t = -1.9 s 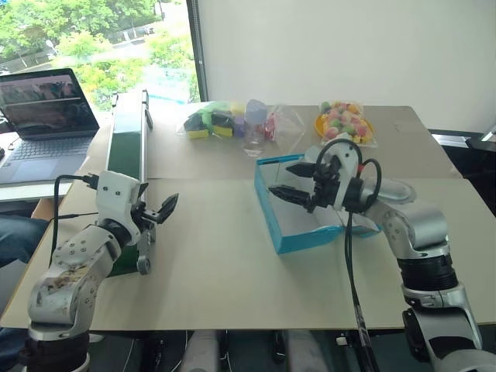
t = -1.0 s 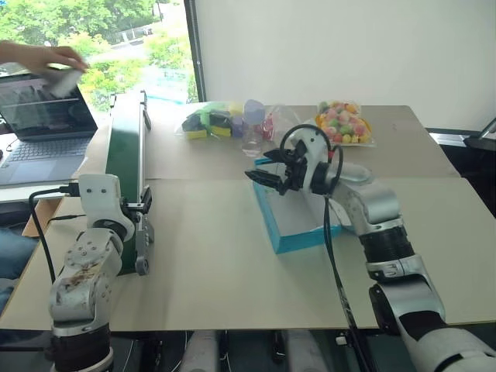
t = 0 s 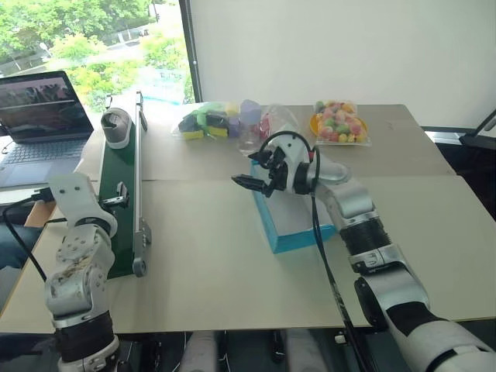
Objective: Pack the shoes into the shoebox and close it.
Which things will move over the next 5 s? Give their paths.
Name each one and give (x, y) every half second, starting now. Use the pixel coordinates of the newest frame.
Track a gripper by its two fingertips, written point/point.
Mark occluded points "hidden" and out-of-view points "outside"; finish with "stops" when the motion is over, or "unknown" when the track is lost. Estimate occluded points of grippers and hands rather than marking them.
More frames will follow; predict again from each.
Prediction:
grey sneaker with white sole: (116, 128) (112, 153) (109, 176) (132, 162) (231, 98) (261, 104) (291, 110) (297, 172) (295, 199) stops
left gripper: (77, 187)/(122, 183) (84, 189)/(126, 187) (89, 191)/(128, 190) (126, 174)/(144, 171) (215, 117)/(234, 122) (227, 123)/(250, 133) (239, 129)/(266, 144) (248, 139)/(273, 164) (243, 139)/(269, 164) (227, 137)/(254, 160) (205, 138)/(233, 156)
right gripper: (231, 177)/(248, 156) (230, 183)/(247, 162) (231, 186)/(247, 164) (239, 163)/(256, 146) (264, 81)/(276, 80) (279, 85)/(289, 82) (294, 89)/(301, 84) (295, 154)/(302, 150) (284, 188)/(291, 181) (271, 171)/(284, 161) (256, 134)/(278, 121)

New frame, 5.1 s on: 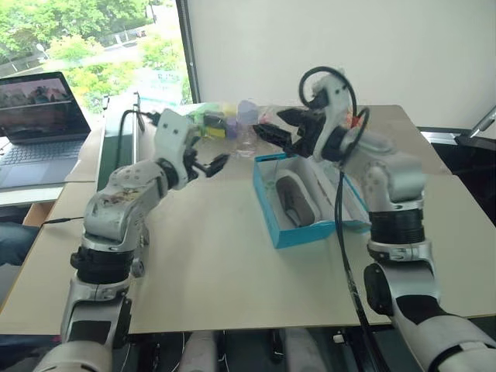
grey sneaker with white sole: hidden (91, 91) (110, 107) (111, 127) (109, 146) (112, 162) (115, 177) (156, 159) (206, 138) (257, 117) (257, 120)
left gripper: (201, 138)/(229, 155) (111, 161)/(148, 162) (113, 176)/(151, 176) (105, 178)/(145, 177) (100, 178)/(134, 177) (99, 179)/(122, 177) (98, 179)/(109, 177) (142, 164)/(151, 164) (193, 147)/(201, 150) (245, 130)/(251, 135) (241, 131)/(253, 136)
right gripper: (253, 126)/(277, 113) (246, 159)/(265, 140) (230, 187)/(246, 164) (229, 192)/(245, 168) (233, 191)/(249, 168) (233, 192)/(250, 169) (234, 193)/(251, 170) (239, 176)/(254, 158) (245, 155)/(257, 144) (250, 134)/(260, 130) (260, 129)/(268, 128)

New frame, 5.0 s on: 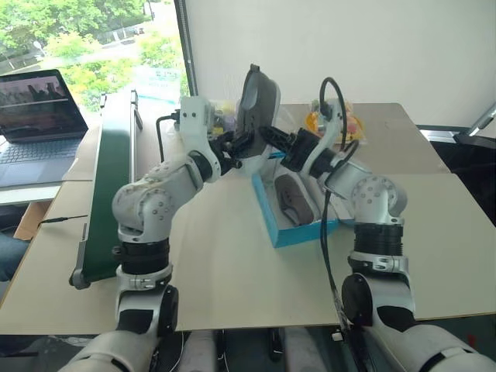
grey sneaker with white sole: (257, 120) (291, 146) (290, 179) (284, 195) (284, 202) (291, 205) (291, 205) (293, 205) (291, 205) stops
left gripper: (241, 131)/(253, 136) (236, 173)/(251, 189) (244, 177)/(259, 194) (243, 179)/(257, 197) (242, 180)/(256, 197) (245, 181)/(259, 198) (251, 183)/(264, 202) (263, 183)/(273, 205) (267, 180)/(275, 203) (265, 175)/(272, 199) (263, 172)/(270, 196)
right gripper: (260, 129)/(268, 128) (298, 149)/(305, 145) (295, 178)/(303, 173) (288, 198)/(295, 193) (281, 207)/(284, 197) (280, 214)/(277, 196) (300, 217)/(297, 197) (344, 218)/(349, 212) (357, 233)/(363, 230) (349, 235)/(354, 235) (348, 219)/(353, 215)

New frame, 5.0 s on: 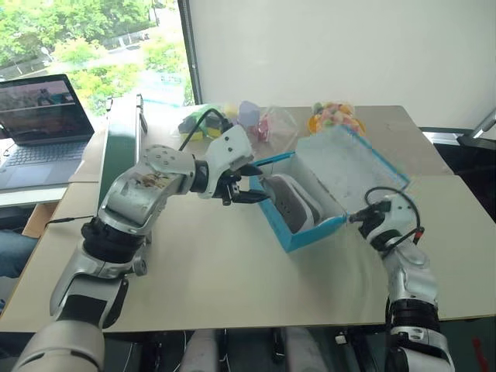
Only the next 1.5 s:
blue shoebox with hinged lid: (305, 196) (301, 198) (296, 199) (291, 200)
left gripper: (263, 172)/(270, 196) (250, 170)/(260, 192) (237, 168)/(249, 187) (225, 165)/(239, 183)
right gripper: (348, 219)/(353, 215) (321, 211)/(324, 206) (294, 202)/(296, 196) (270, 196)/(273, 191)

